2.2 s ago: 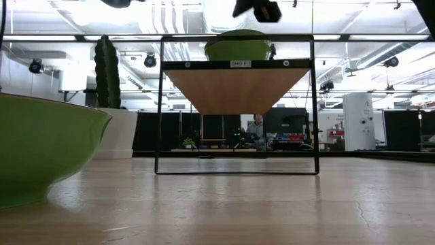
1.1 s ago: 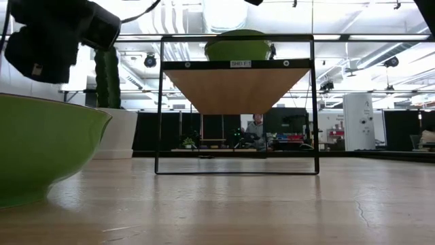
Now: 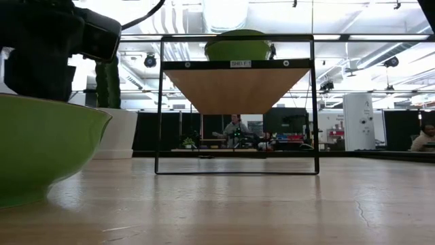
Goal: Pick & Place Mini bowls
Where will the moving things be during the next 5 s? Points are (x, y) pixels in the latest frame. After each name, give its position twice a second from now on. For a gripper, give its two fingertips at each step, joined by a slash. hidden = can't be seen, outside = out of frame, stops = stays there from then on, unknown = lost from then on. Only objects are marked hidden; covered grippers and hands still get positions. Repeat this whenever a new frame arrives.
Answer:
green mini bowl: (33, 147) (33, 147) (31, 133) hidden hidden (176, 1) (200, 4) (219, 13) (226, 23) (232, 34) (234, 37)
robot's left gripper: (58, 99)/(60, 83) (46, 127)/(45, 114) (30, 142)/(29, 138) (35, 87)/(35, 87) outside outside (186, 6)/(186, 6) (216, 24)/(216, 23) (217, 43)/(217, 43) (214, 49)/(215, 48) (214, 49)/(215, 48)

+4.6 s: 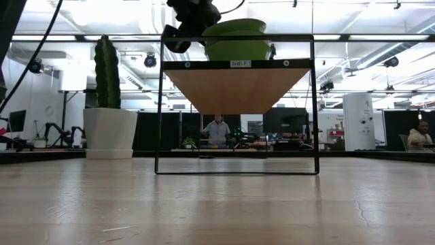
robot's left gripper: (214, 49)/(215, 48) (214, 49)/(215, 48) (215, 50)/(217, 48) (216, 45)/(221, 39) (216, 43)/(221, 38) (218, 36)/(221, 32) (214, 45)/(214, 45) (214, 25)/(214, 25) outside (146, 3)/(146, 3) (125, 19)/(125, 19)
robot's right gripper: outside outside outside outside outside outside outside outside outside outside (299, 10)/(299, 10)

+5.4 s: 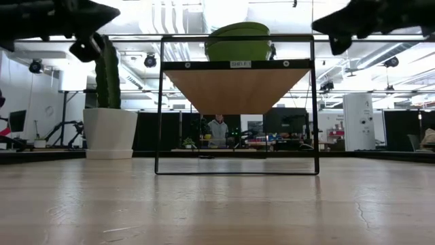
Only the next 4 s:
robot's left gripper: (122, 13)/(122, 13) (111, 35)/(111, 35) (106, 55)/(106, 55) (108, 68)/(108, 68) stops
robot's right gripper: (310, 27)/(310, 27) (331, 34)/(331, 34) (338, 59)/(338, 59) (340, 77)/(340, 77) stops

